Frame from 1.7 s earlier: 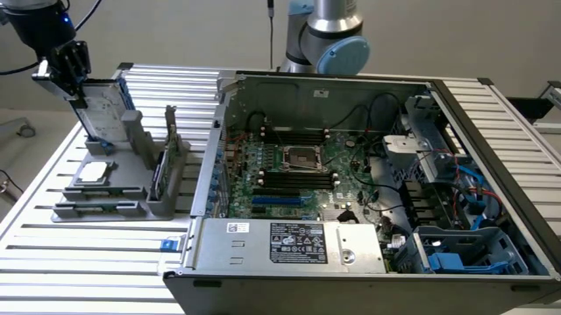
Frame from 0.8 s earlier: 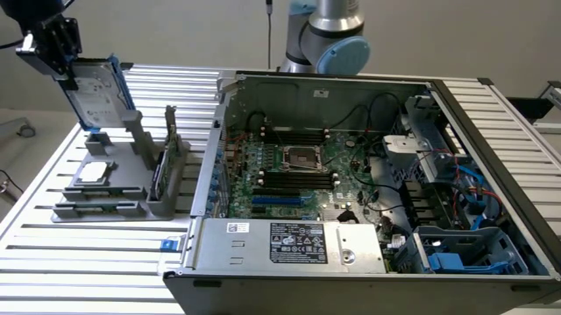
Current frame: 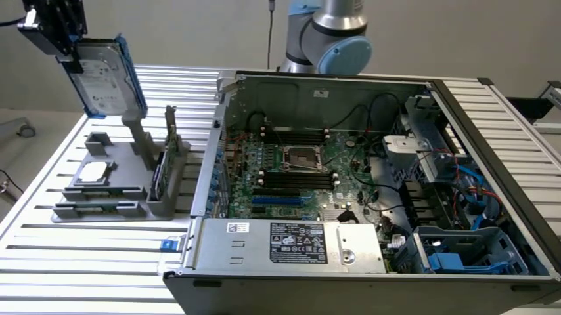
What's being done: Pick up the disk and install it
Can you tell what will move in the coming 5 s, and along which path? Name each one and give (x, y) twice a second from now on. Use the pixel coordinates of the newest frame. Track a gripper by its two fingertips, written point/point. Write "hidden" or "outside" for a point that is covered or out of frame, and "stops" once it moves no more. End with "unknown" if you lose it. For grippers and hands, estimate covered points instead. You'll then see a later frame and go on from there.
hard disk in blue caddy: (104, 77) (113, 67) (122, 58) (130, 51) (136, 49) (141, 48) (140, 50) (138, 49) (138, 45) (146, 36) (157, 26)
gripper: (83, 65)/(78, 71) (90, 54)/(85, 60) (98, 43)/(93, 49) (108, 35)/(103, 41) (116, 32)/(112, 38) (118, 33)/(113, 40) (118, 35)/(113, 41) (116, 35)/(111, 42) (116, 31)/(111, 38) (122, 16)/(117, 23) (133, 1)/(129, 8)

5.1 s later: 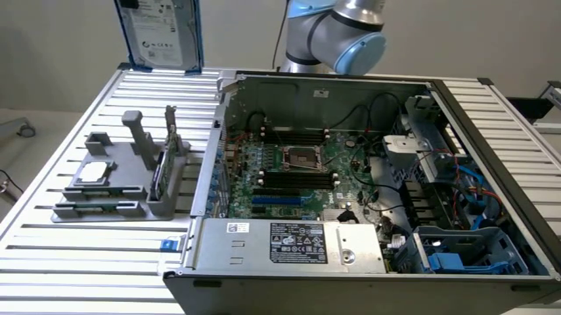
hard disk in blue caddy: (160, 24) (176, 19) (192, 14) (208, 10) (225, 8) (242, 7) (260, 6) (270, 8) (275, 12) (280, 16) (286, 19)
gripper: outside/(132, 6) outside outside outside outside outside outside outside outside outside outside/(261, 4)

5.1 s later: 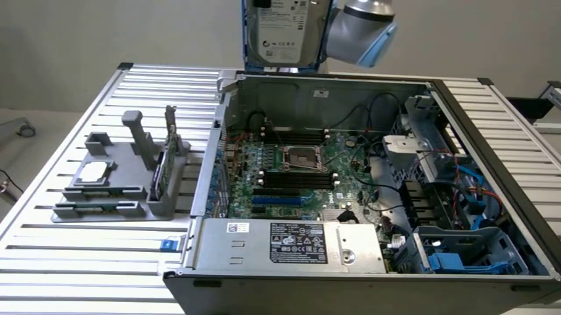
hard disk in blue caddy: (287, 20) (289, 26) (291, 33) (293, 39) (295, 46) (306, 49) (323, 48) (346, 50) (368, 53) (388, 57) (405, 63)
gripper: outside/(262, 6) (262, 2)/(263, 13) (264, 8)/(265, 20) (266, 16)/(266, 28) (267, 24)/(268, 37) (271, 27)/(273, 40) (294, 28)/(296, 41) (317, 30)/(320, 44) (339, 35)/(343, 48) (361, 43)/(366, 56) (380, 51)/(385, 65)

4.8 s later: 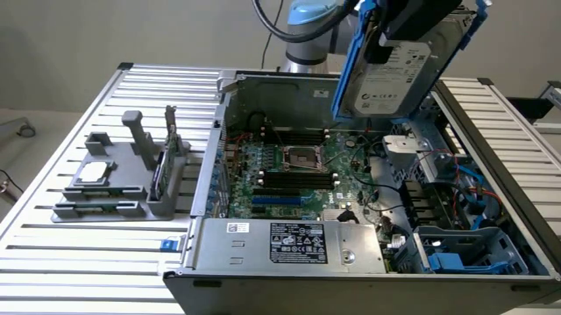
hard disk in blue caddy: (400, 60) (412, 66) (422, 72) (430, 76) (435, 79) (441, 82) (447, 85) (453, 93) (458, 101) (464, 110) (470, 119)
gripper: (373, 48)/(378, 62) (386, 54)/(392, 68) (396, 59)/(403, 73) (400, 62)/(407, 76) (405, 65)/(412, 79) (410, 68)/(417, 83) (415, 71)/(423, 86) (421, 76)/(429, 91) (424, 83)/(433, 99) (430, 92)/(439, 109) (438, 102)/(447, 120)

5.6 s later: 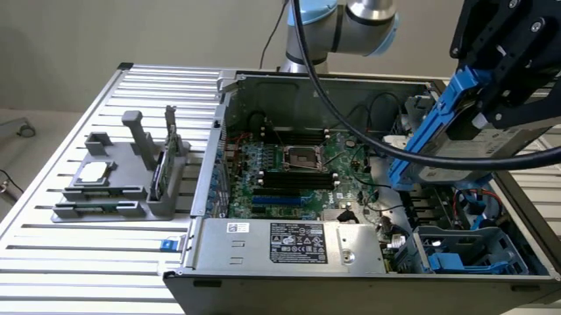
hard disk in blue caddy: (480, 132) (488, 143) (497, 152) (508, 161) (516, 172) (521, 182) (519, 188) (517, 193) (514, 198) (511, 202) (511, 205)
gripper: (448, 115)/(458, 134) (456, 125)/(467, 146) (466, 135)/(478, 156) (481, 143)/(494, 165) (494, 151)/(507, 174) (496, 162)/(510, 185) (496, 169)/(509, 192) (495, 174)/(508, 196) (490, 178)/(502, 200) (488, 184)/(499, 205) (489, 186)/(500, 207)

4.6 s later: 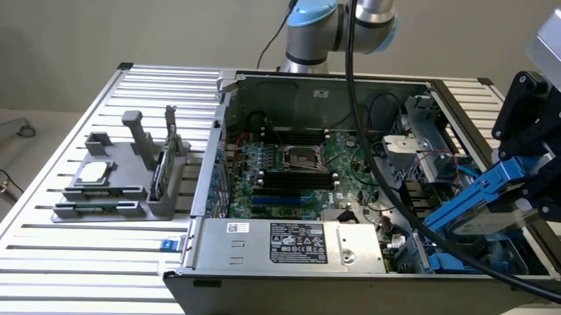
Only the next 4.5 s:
hard disk in blue caddy: (510, 203) (512, 206) (512, 208) (510, 211) (508, 211) (508, 209) (509, 207) (509, 209) (508, 211) (505, 215)
gripper: (487, 184)/(499, 206) (490, 187)/(501, 208) (489, 190)/(500, 211) (487, 193)/(498, 214) (484, 194)/(495, 215) (485, 190)/(496, 211) (485, 190)/(496, 211) (486, 191)/(497, 212) (483, 194)/(494, 216) (481, 199)/(491, 220)

